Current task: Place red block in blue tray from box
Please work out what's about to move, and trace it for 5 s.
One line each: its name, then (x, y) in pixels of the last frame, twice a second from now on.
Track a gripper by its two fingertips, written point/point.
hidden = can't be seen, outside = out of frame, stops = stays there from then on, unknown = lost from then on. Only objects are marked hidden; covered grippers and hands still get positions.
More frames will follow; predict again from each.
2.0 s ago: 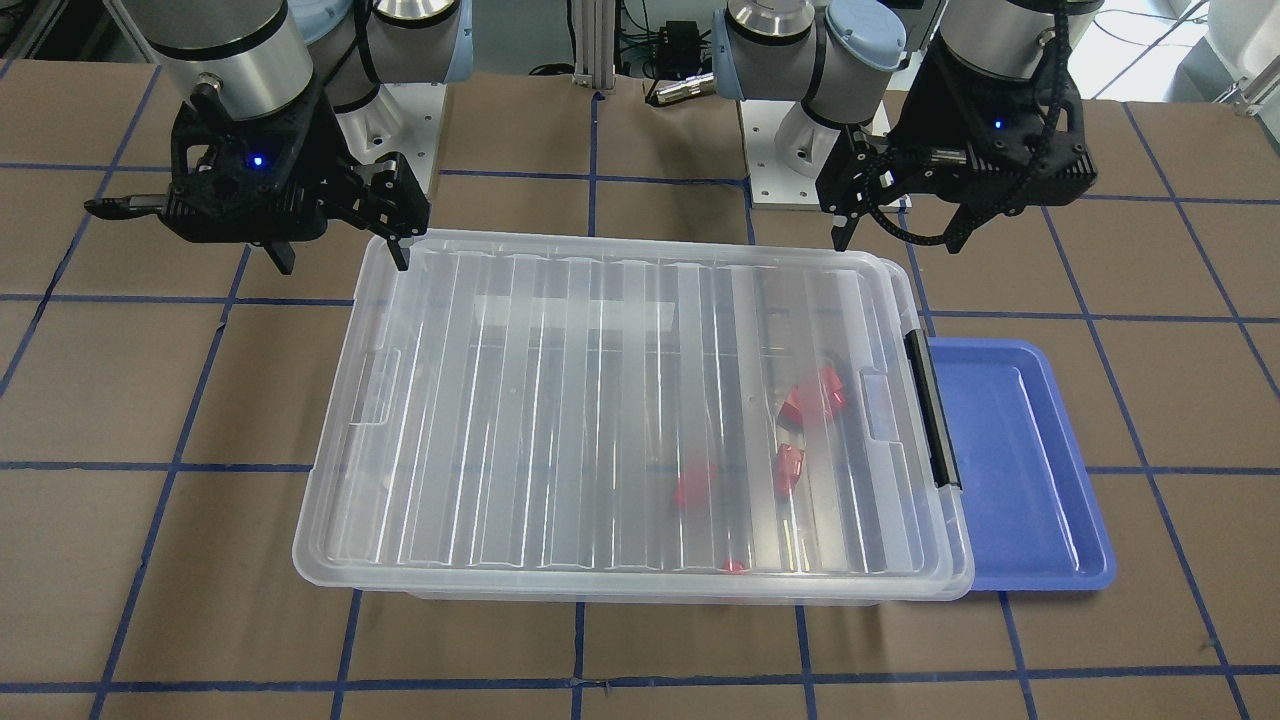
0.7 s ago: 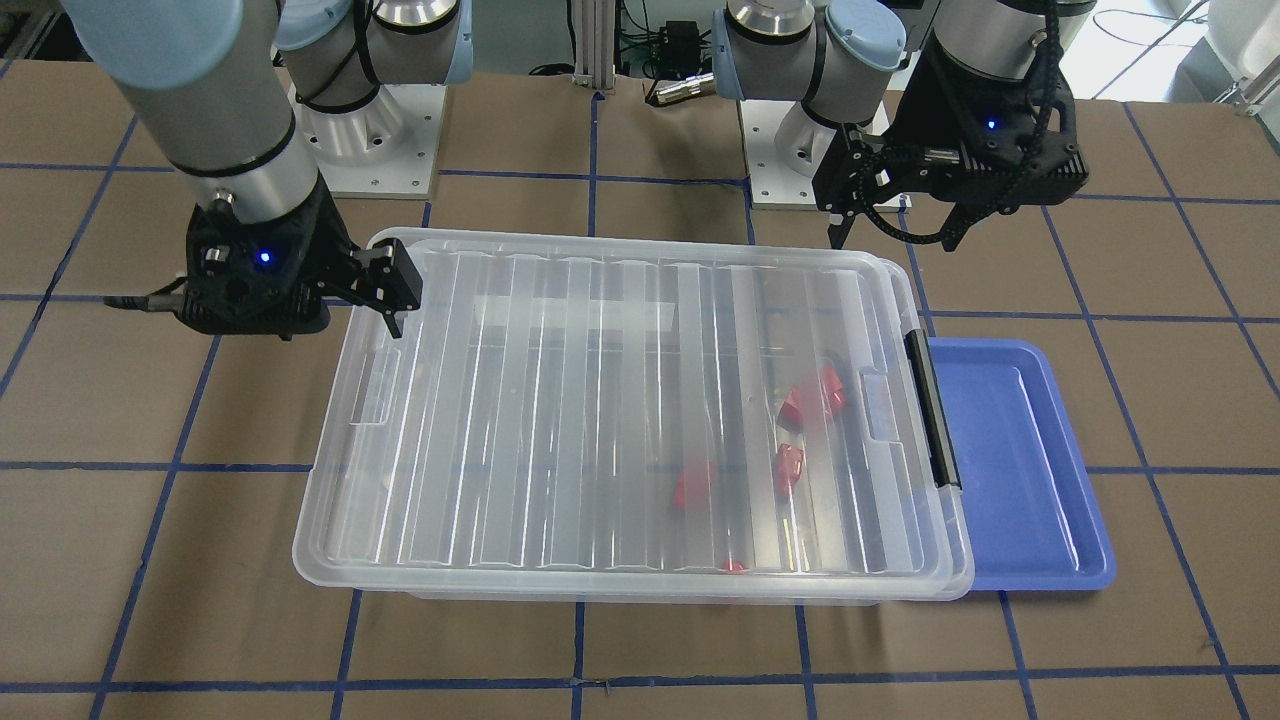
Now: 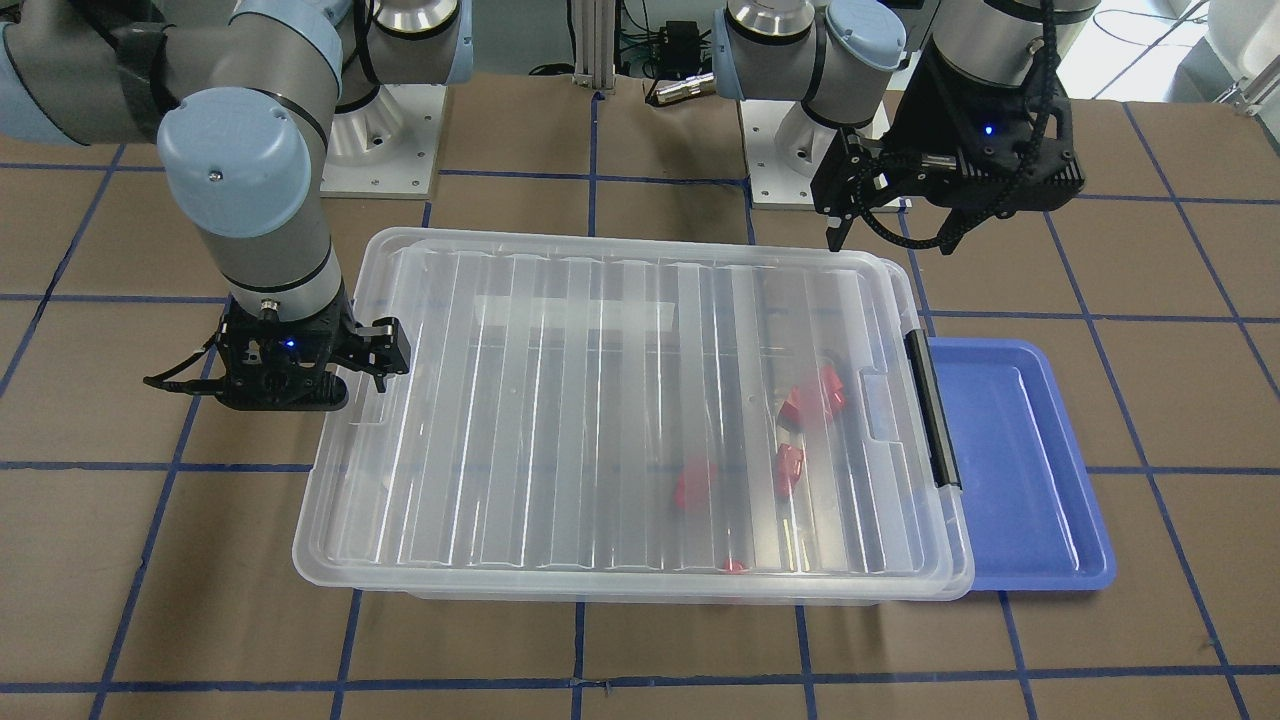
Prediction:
clear plastic box lid: (634, 412) (583, 411) (531, 411) (481, 410) (441, 409) (416, 408) stops
robot's left gripper: (937, 245)/(836, 243) (939, 245)/(837, 243) (940, 246)/(839, 244) (939, 247)/(838, 245) (940, 246)/(839, 245) (938, 254)/(837, 251) (916, 315)/(822, 313) (877, 413)/(793, 409) (852, 451)/(775, 449) (841, 467)/(768, 466) (832, 462)/(762, 463)
robot's right gripper: (378, 382)/(286, 382) (342, 388)/(246, 384) (268, 397)/(169, 386) (208, 397)/(108, 380) (165, 393)/(63, 375) (132, 390)/(30, 371) (148, 376)/(39, 364) (295, 303)/(185, 305) (316, 285)/(208, 285) stops

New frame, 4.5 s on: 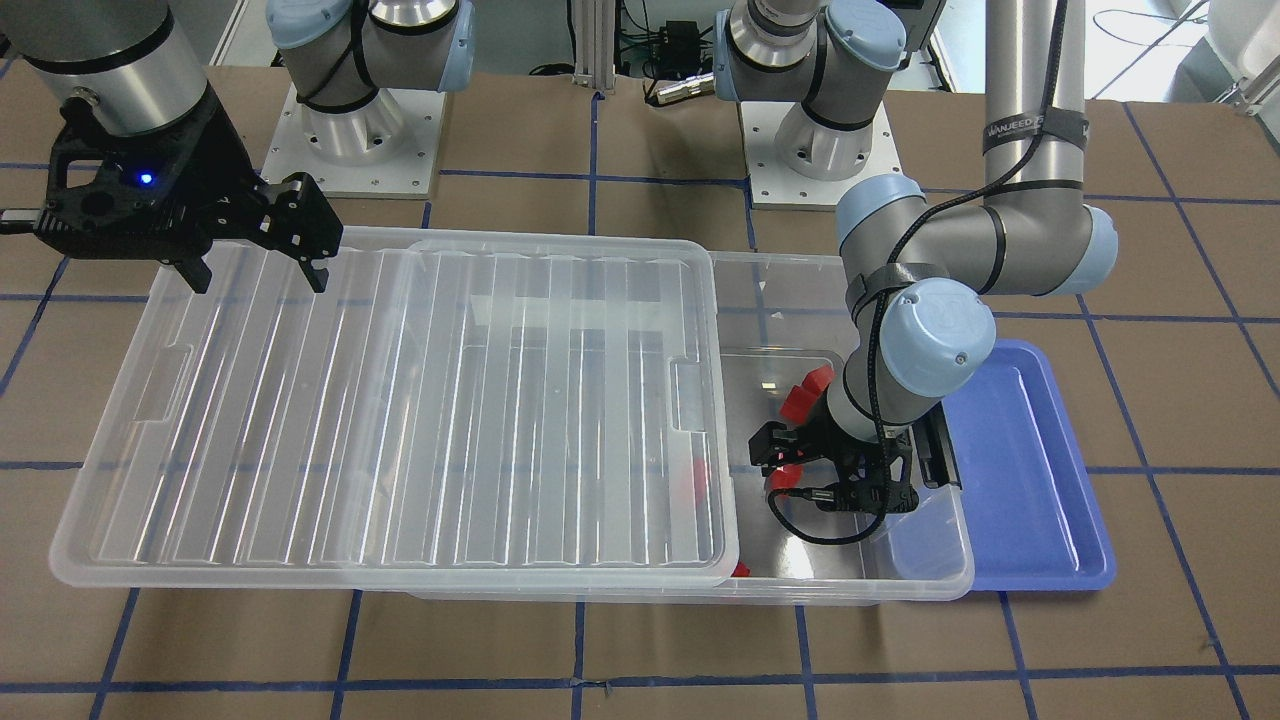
clear plastic box lid: (416, 408) (416, 408) (416, 408) (416, 408) (416, 408) (416, 408) (416, 408) (416, 408) (416, 408) (416, 408) (442, 409)
red block: (788, 470) (788, 470) (788, 470) (798, 467) (883, 446) (967, 424) (1028, 413) (1013, 434) (1001, 448) (990, 456) (988, 458)
robot's left gripper: (842, 467)/(769, 466) (832, 462)/(762, 463) (827, 464)/(759, 467) (812, 483)/(776, 485) (827, 483)/(799, 485) (939, 437)/(909, 442) (1059, 424)/(1033, 427) (1030, 450)/(1007, 452) (1050, 451)/(1002, 456) (1072, 389)/(990, 394) (965, 285)/(867, 287)
robot's right gripper: (318, 284)/(211, 284) (319, 283)/(211, 284) (320, 283)/(212, 284) (321, 283)/(214, 284) (321, 283)/(213, 285) (321, 284)/(213, 285) (306, 287)/(199, 288) (96, 306)/outside (30, 324)/outside (77, 348)/outside (109, 358)/(20, 359)

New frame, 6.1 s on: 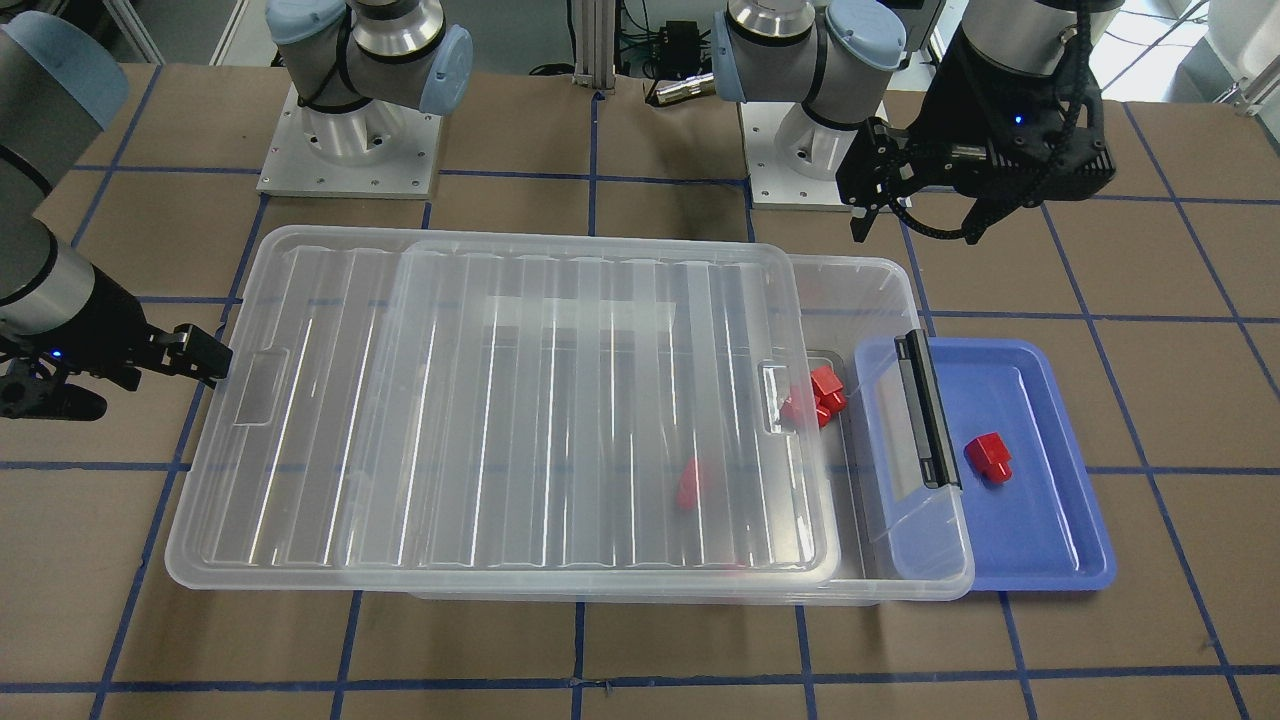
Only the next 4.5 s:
clear plastic box lid: (512, 410) (565, 411) (617, 412) stops
robot's right gripper: (221, 383)/(138, 380) (277, 384)/(190, 385) (320, 378)/(232, 383) (286, 352)/(186, 357) (311, 245)/(205, 250) (349, 247)/(246, 244) stops

